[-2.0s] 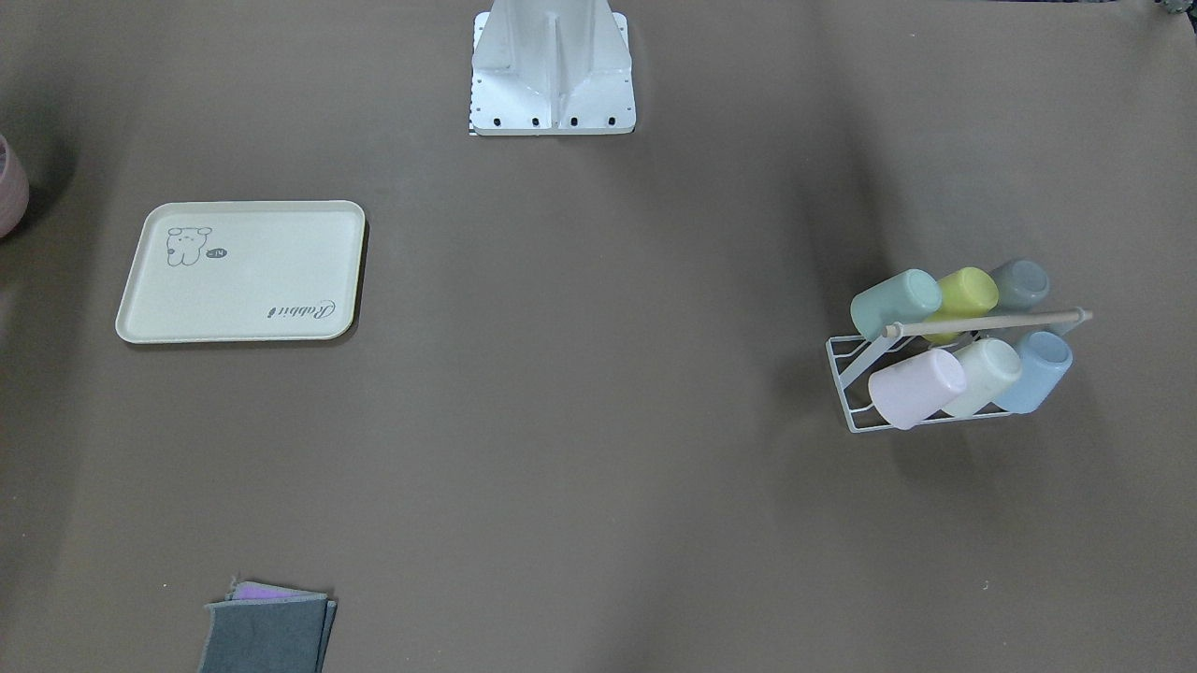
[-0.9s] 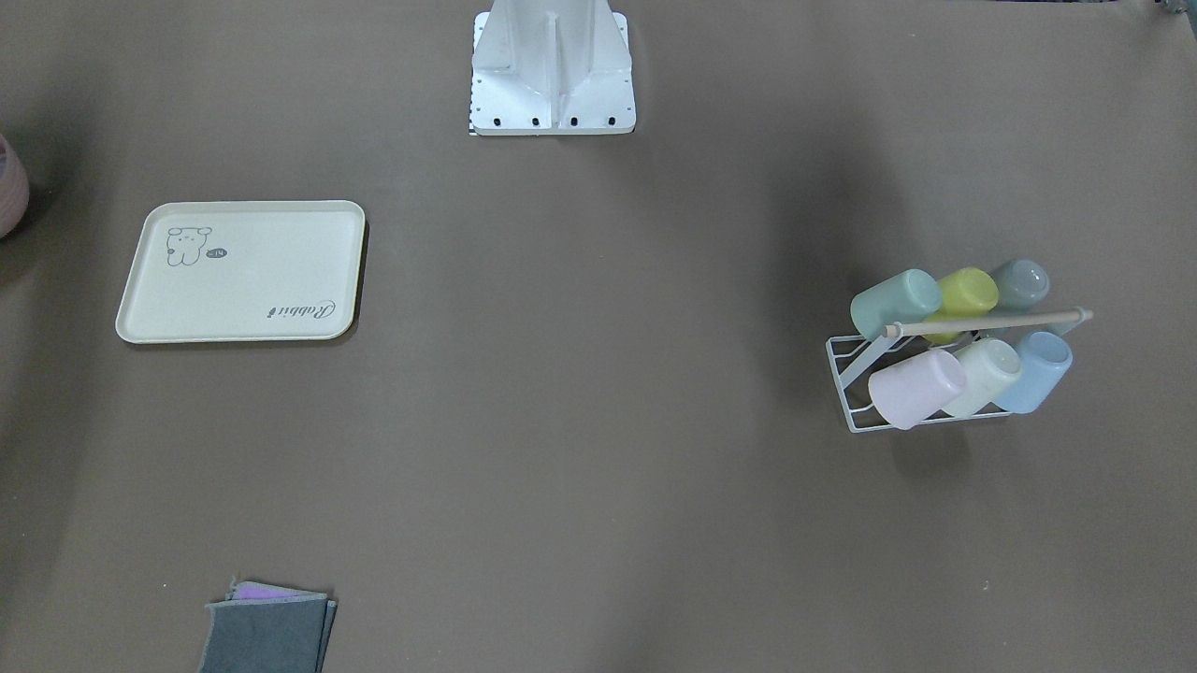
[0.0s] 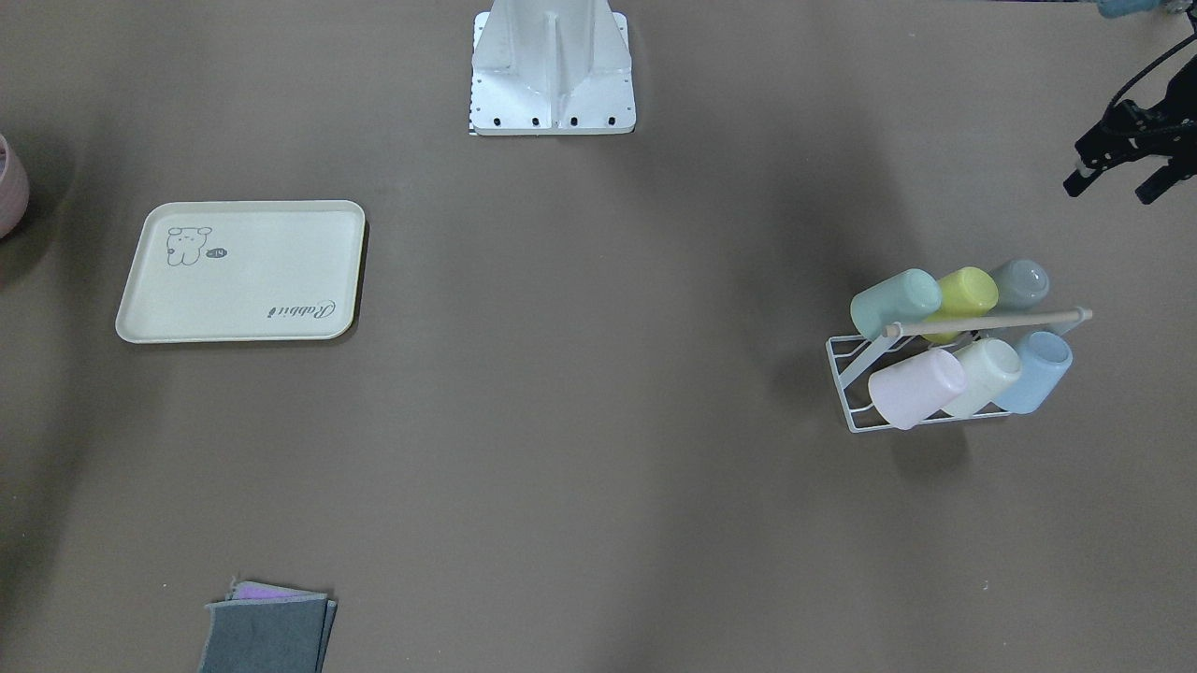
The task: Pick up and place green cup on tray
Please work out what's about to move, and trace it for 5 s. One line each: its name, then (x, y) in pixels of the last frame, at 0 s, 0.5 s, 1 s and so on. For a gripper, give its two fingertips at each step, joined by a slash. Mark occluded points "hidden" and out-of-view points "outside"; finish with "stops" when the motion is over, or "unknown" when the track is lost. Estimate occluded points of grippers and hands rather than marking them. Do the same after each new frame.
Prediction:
robot's left gripper: (1127, 200)/(1060, 192) (1028, 221)/(959, 213) (963, 234)/(892, 229) (947, 216)/(878, 209) (947, 199)/(880, 190) (973, 187)/(902, 178) (1033, 179)/(952, 179) (1065, 171)/(1005, 182) (1052, 175)/(1038, 183) (1054, 167)/(1056, 175) (1059, 170)/(1066, 177)
robot's right gripper: outside outside (27, 297)/outside (87, 296)/(22, 291) (116, 284)/(54, 280) (137, 285)/(77, 281) (151, 280)/(95, 278) (147, 278)/(105, 277) (143, 281)/(108, 280) (145, 278)/(118, 277) (141, 277)/(126, 277)

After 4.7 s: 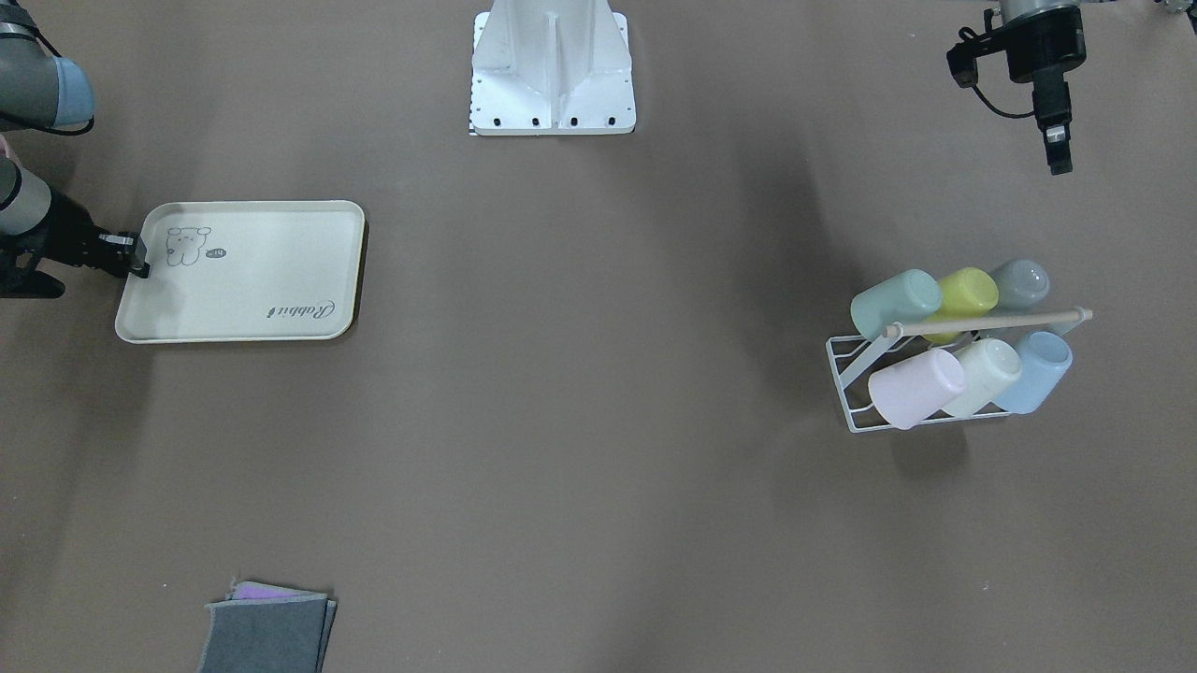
white rectangular tray: (241, 271) (240, 271) (236, 273) (252, 274) (268, 274) (284, 275) (303, 281) (342, 288) (416, 296) (487, 304) (521, 300)
robot's left gripper: (1062, 168)/(1065, 176) (1041, 172)/(1064, 176) (985, 172)/(1025, 178) (891, 194)/(939, 202) (862, 210)/(911, 217) (854, 230)/(901, 237) (859, 243)/(909, 247) (874, 260)/(925, 262) (870, 283)/(920, 283) (869, 303)/(919, 301) (870, 306)/(919, 304)
robot's right gripper: (145, 277)/(122, 277) (140, 277)/(126, 277) (136, 277)/(129, 277) (138, 276)/(133, 276) (154, 268)/(149, 269) (174, 276)/(171, 276) (187, 282)/(183, 283) (220, 293)/(217, 294) (286, 307)/(283, 308) (365, 317)/(361, 317) (423, 309)/(419, 310)

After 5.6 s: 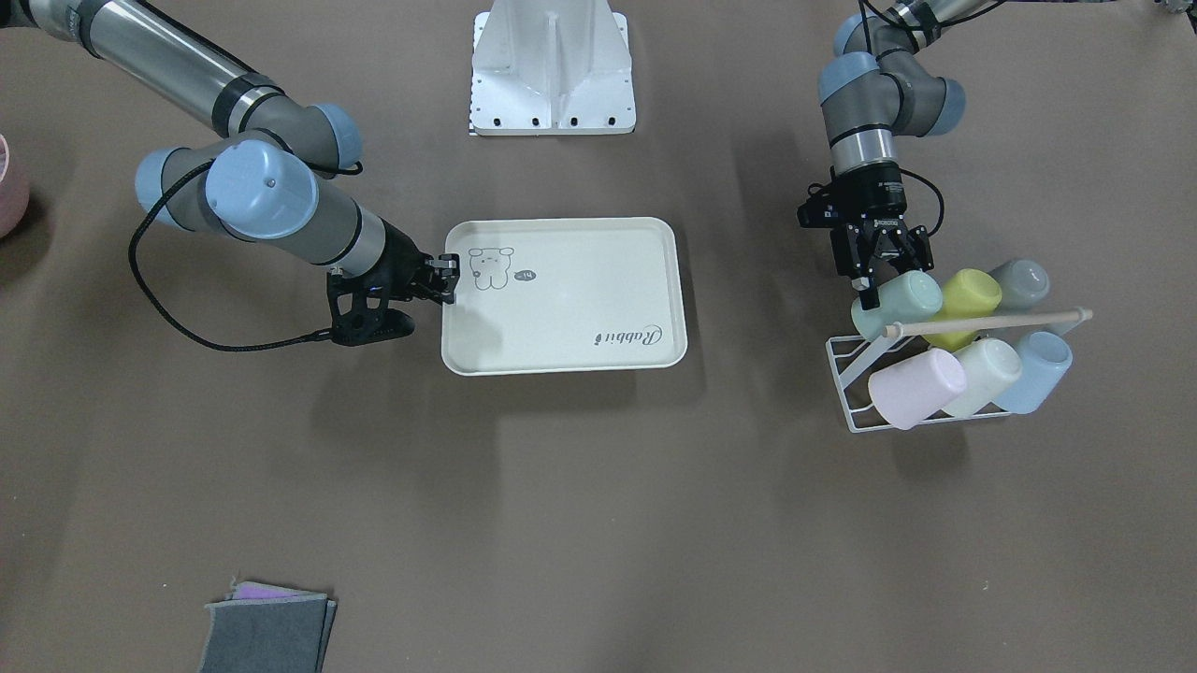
green cup: (896, 305) (896, 304) (896, 303) (897, 296) (909, 285) (929, 267) (947, 246) (932, 240) (905, 235) (845, 232) (779, 242)
robot's left gripper: (875, 312)/(918, 309) (876, 313)/(915, 311) (876, 309)/(914, 308) (877, 301)/(915, 301) (886, 290)/(924, 291) (909, 270)/(947, 272) (926, 247)/(964, 252) (922, 234)/(950, 245) (903, 230)/(902, 246) (856, 224)/(829, 238) (802, 242)/(761, 243)
robot's right gripper: (453, 306)/(450, 307) (463, 312)/(460, 313) (476, 311)/(450, 316) (475, 315)/(416, 326) (392, 323)/(330, 333) (281, 343)/(218, 349) (167, 334)/(103, 341) (105, 286)/(36, 293) (40, 264)/outside (2, 260)/outside outside

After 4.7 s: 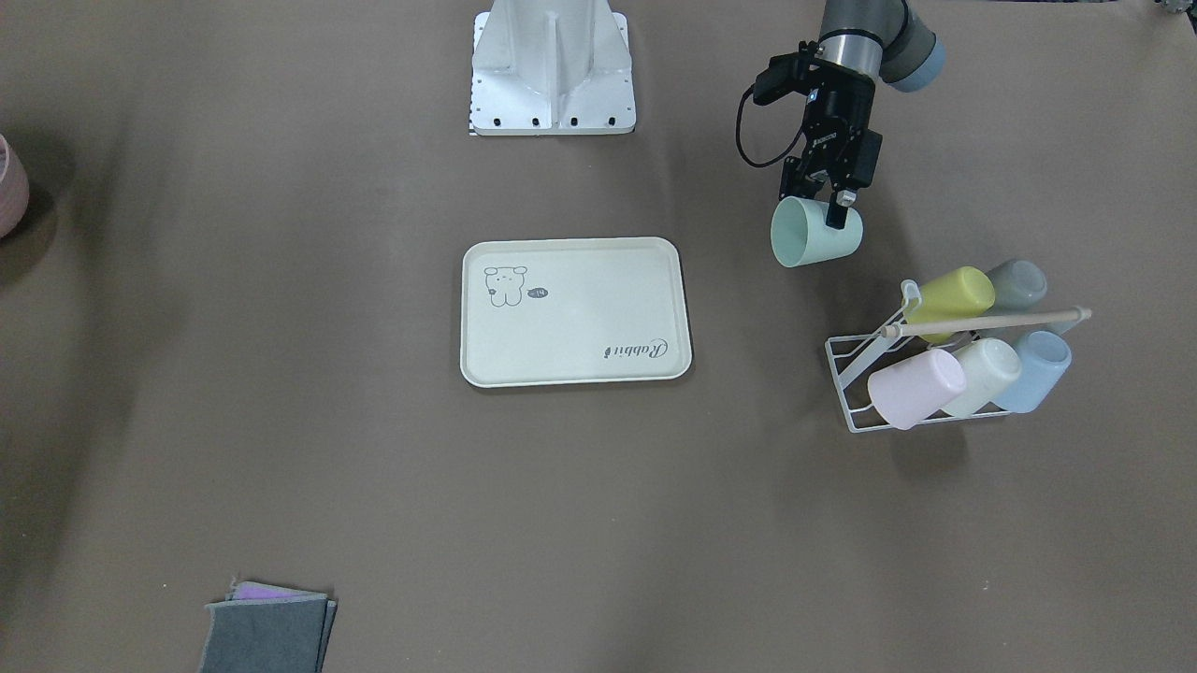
green cup: (816, 230) (743, 255) (670, 279) (604, 302) (590, 313) (575, 323) (569, 320) (567, 318) stops
robot's left gripper: (833, 230)/(798, 238) (762, 259)/(719, 255) (678, 286)/(633, 278) (625, 313)/(582, 304) (597, 334)/(554, 323) (597, 336)/(555, 326) (593, 329)/(550, 318) (592, 327)/(549, 316) (588, 324)/(544, 313) stops

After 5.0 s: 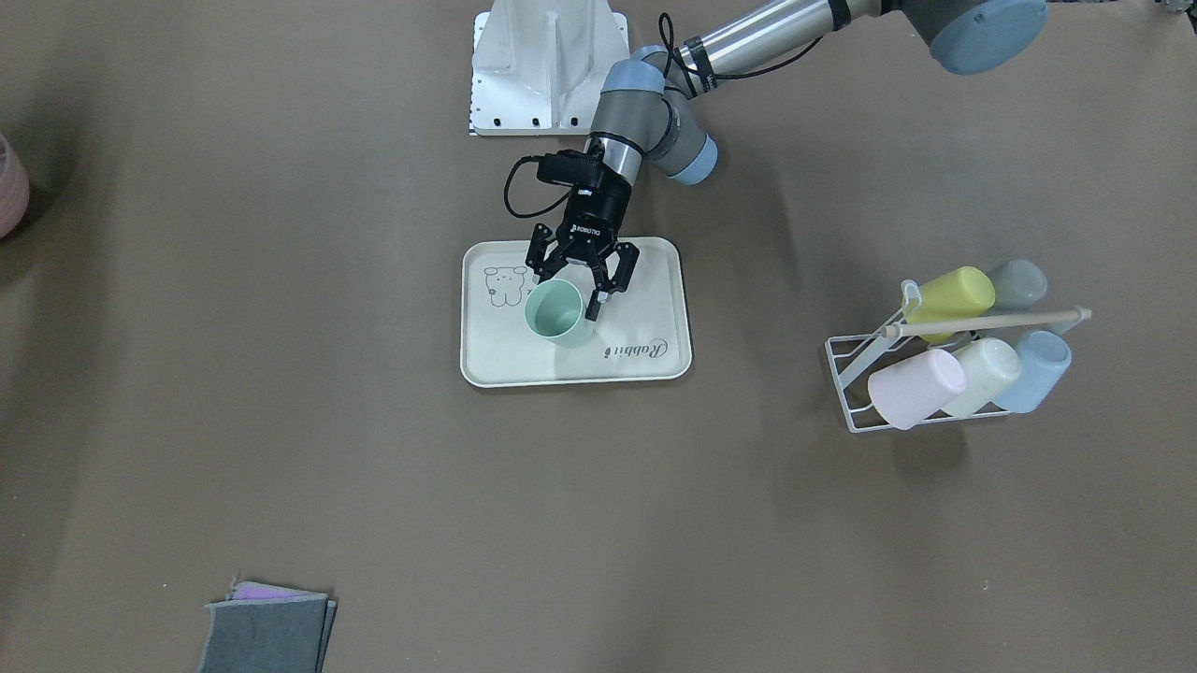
robot's left gripper: (587, 322)/(539, 309) (590, 323)/(542, 310) (594, 324)/(546, 312) (594, 324)/(545, 310) (593, 322)/(543, 308) (604, 322)/(550, 307) (624, 317)/(566, 301) (615, 300)/(555, 282) (619, 275)/(555, 255) (698, 243)/(635, 231) (822, 221)/(765, 222)

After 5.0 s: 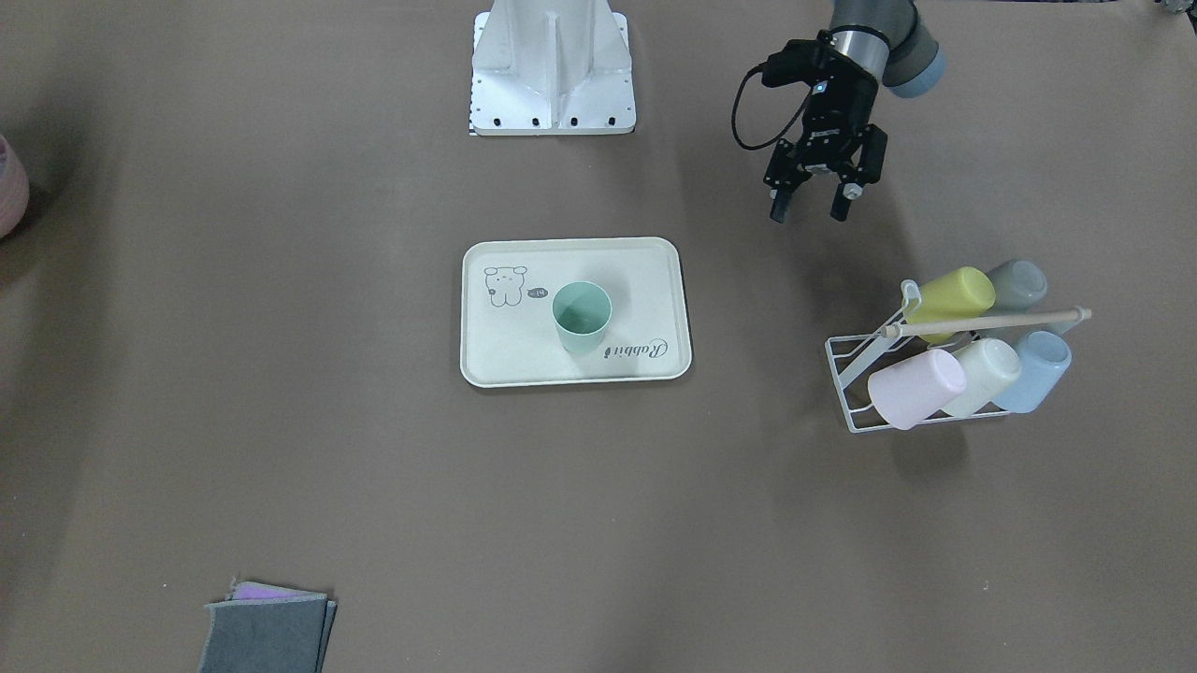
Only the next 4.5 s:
robot's left gripper: (832, 221)/(775, 223) (955, 204)/(897, 211) (1048, 191)/(995, 206) (1146, 171)/(1079, 187) (1189, 179)/(1105, 177) outside/(1120, 175) (1178, 191)/(1112, 174) (1138, 206)/(1075, 192) (1109, 208)/(1055, 199) (1132, 209)/(1077, 203)

